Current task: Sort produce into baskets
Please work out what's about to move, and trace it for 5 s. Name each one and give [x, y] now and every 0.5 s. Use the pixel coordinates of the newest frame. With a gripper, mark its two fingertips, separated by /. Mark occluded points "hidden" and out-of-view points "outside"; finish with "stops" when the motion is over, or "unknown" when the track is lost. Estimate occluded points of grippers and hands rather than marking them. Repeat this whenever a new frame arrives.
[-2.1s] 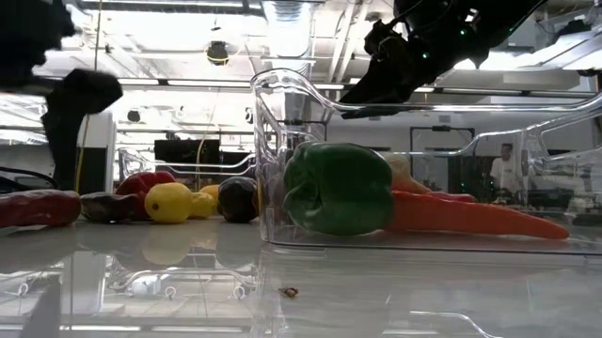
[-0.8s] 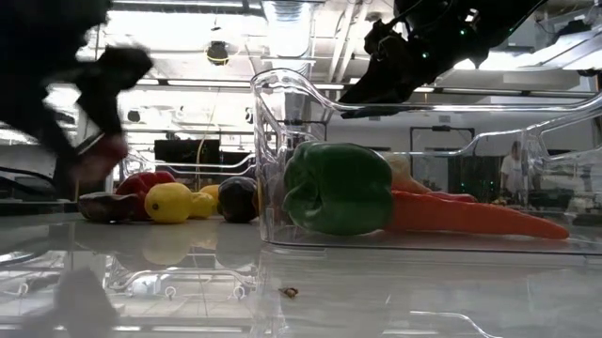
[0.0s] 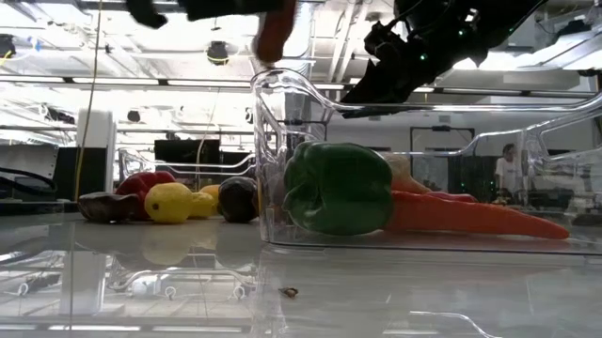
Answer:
long red pepper: [277, 23] [293, 207] [301, 214] stops
yellow lemon: [168, 203] [168, 203] [168, 203] [168, 203] [169, 203] [190, 170] [198, 131] [189, 138] [179, 179] [176, 195] [176, 196]
red bell pepper: [146, 195] [146, 195] [146, 195] [146, 195] [130, 190] stops
green bell pepper: [339, 189] [365, 186] [373, 186] stops
robot's left gripper: outside [293, 30]/[287, 23] [185, 152]/[172, 156] [173, 168]/[178, 170] [168, 196]/[171, 207] [186, 177]/[182, 183] [198, 111]/[204, 116] [187, 126]/[196, 133] [181, 131]/[189, 140] [194, 144]/[185, 150] [191, 187]/[176, 203]

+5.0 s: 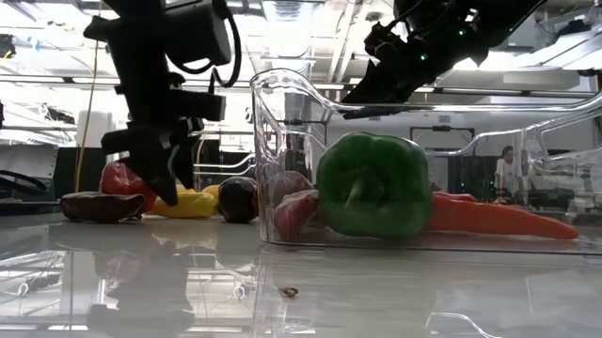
dark purple eggplant: [239, 199] [239, 199] [239, 199] [239, 199] [244, 137] [297, 69] [321, 88] [335, 131] [346, 164] stops
green lime: hidden hidden hidden hidden [234, 205] [234, 205] [234, 205] [234, 205] [232, 205] [220, 204] [212, 200]
yellow squash: [183, 206] [183, 206] [183, 206] [183, 206] [183, 206] [183, 206] [183, 206] [183, 206] [182, 206] [176, 206] [170, 206]
robot's left gripper: [191, 187]/[176, 203] [221, 173]/[214, 182] [243, 175]/[243, 187] [243, 196]/[244, 205] [245, 145]/[244, 145] [299, 71]/[292, 39] [289, 77]/[283, 59] [239, 157]/[237, 169] [246, 177]/[234, 200] [237, 198]/[228, 219] [221, 201]/[214, 216]

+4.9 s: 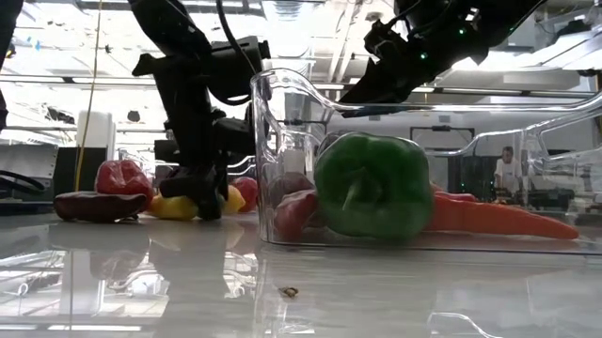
yellow lemon: [177, 198] [177, 198] [177, 198] [177, 198] [165, 198] stops
green lime: [211, 204] [217, 183] [224, 162] [205, 132] [187, 185] [183, 200] stops
yellow squash: [170, 207] [168, 206] [165, 206] [165, 206] [165, 206] [164, 206] [163, 205] [163, 205] [162, 205] [221, 122] [302, 13]
red bell pepper: [124, 189] [119, 188] [115, 188] [114, 188] [114, 188] [109, 188] [106, 189] [105, 188] [103, 188] stops
dark maroon chili pepper: [99, 207] [97, 207] [95, 207] [95, 207] [95, 207] [87, 207] [83, 207] [82, 207] [81, 207] [75, 207] [70, 207]
robot's left gripper: [225, 200]/[219, 215] [215, 203]/[209, 215] [236, 176]/[230, 186] [219, 98]/[224, 105] [207, 126]/[195, 125] [183, 193]/[160, 204] [189, 186]/[168, 197] [190, 183]/[174, 193] [180, 202]/[166, 211] [216, 157]/[209, 161] outside

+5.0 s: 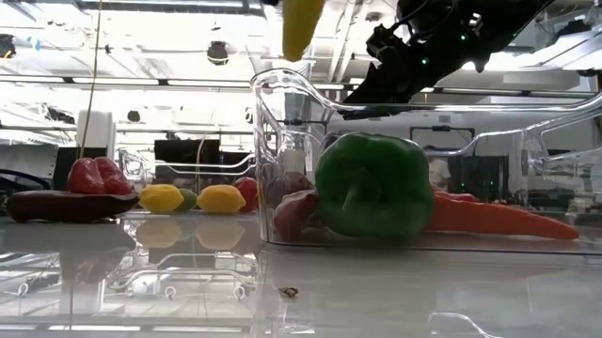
yellow squash: [302, 13] [322, 146] [289, 161] stops
dark red apple: [290, 192] [290, 192] [290, 192] [290, 192] [290, 192] [290, 174] [297, 103] [323, 114] [326, 122] [323, 126] [320, 127]
orange carrot: [477, 216] [479, 216] [479, 216] [479, 216] [479, 216] [479, 216] [482, 217] [498, 219] [504, 220] stops
robot's left gripper: outside [339, 32]/[330, 12] [274, 134]/[273, 130] [292, 156]/[293, 152] [294, 191]/[295, 191] [291, 184]/[292, 184] [295, 71]/[292, 54] [316, 61]/[309, 34] [317, 69]/[316, 41] [342, 129]/[344, 118] [349, 112]/[351, 107]

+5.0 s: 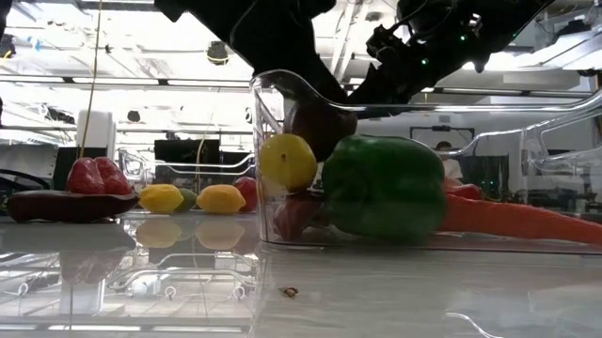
long red pepper: [301, 214] [303, 215] [318, 214] [325, 213] [325, 213] [325, 215] [327, 215] stops
yellow squash: [288, 164] [289, 160] [290, 151] [291, 147] [291, 147] [291, 149] [291, 149] [289, 149] [290, 156] [290, 170] [286, 175]
dark red apple: [320, 127] [321, 131] [319, 150] [319, 158] [319, 158] [318, 163] [318, 172] [317, 178] [318, 161] [301, 94] [260, 92]
green bell pepper: [384, 188] [388, 189] [405, 189] [411, 189] [411, 189] [411, 190] [416, 191] [418, 193] [420, 192] stops
orange carrot: [506, 220] [510, 220] [519, 219] [522, 219] stops
robot's left gripper: [349, 112]/[351, 107] [349, 89]/[349, 84] [332, 105]/[334, 104] [326, 74]/[324, 56] [270, 42]/[271, 23] [244, 35]/[243, 17] [243, 38]/[241, 20] [243, 38]/[240, 18] [243, 37]/[241, 18] [243, 40]/[239, 20] [226, 62]/[226, 46]
robot's right gripper: [339, 110]/[345, 119] [339, 110]/[345, 119] [341, 113]/[346, 122] [370, 100]/[358, 108] [364, 94]/[336, 80] [339, 162]/[302, 130] [346, 170]/[303, 140] [349, 211]/[303, 176] [343, 193]/[308, 169] [328, 87]/[307, 74] [252, 98]/[256, 88]

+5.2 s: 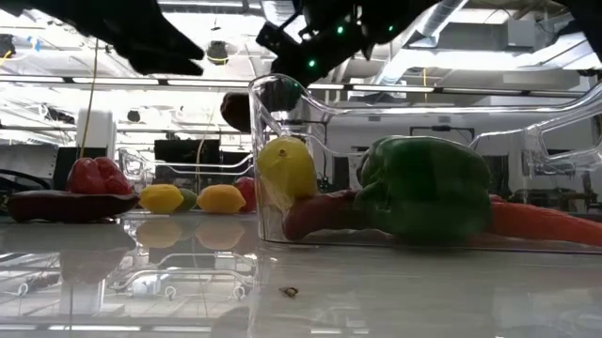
dark red apple: [243, 112] [234, 129] [230, 186] [222, 194] stops
red bell pepper: [99, 187] [99, 187] [99, 187] [99, 187] [99, 187] [99, 187] [103, 175] [256, 89] [281, 116] [306, 143] [325, 164]
orange-yellow lemon: [221, 199] [221, 199] [202, 198] [192, 198] stops
robot's left gripper: [203, 71]/[204, 56] [183, 90]/[181, 71] [152, 137]/[143, 132] [146, 147]/[110, 155] [125, 160]/[70, 166] [117, 177]/[58, 179] [117, 170]/[81, 173] [257, 93]/[243, 92] [351, 64]/[344, 43] [308, 72]/[297, 50] [160, 142]/[144, 137]
robot's right gripper: [245, 112]/[254, 102] [237, 123]/[250, 116] [277, 94]/[285, 94] [311, 98]/[315, 101] [316, 113]/[318, 115] [315, 111]/[317, 114] [315, 111]/[317, 115] [356, 92]/[361, 95] [380, 88]/[388, 97] [382, 99]/[382, 111] [354, 124]/[358, 136]

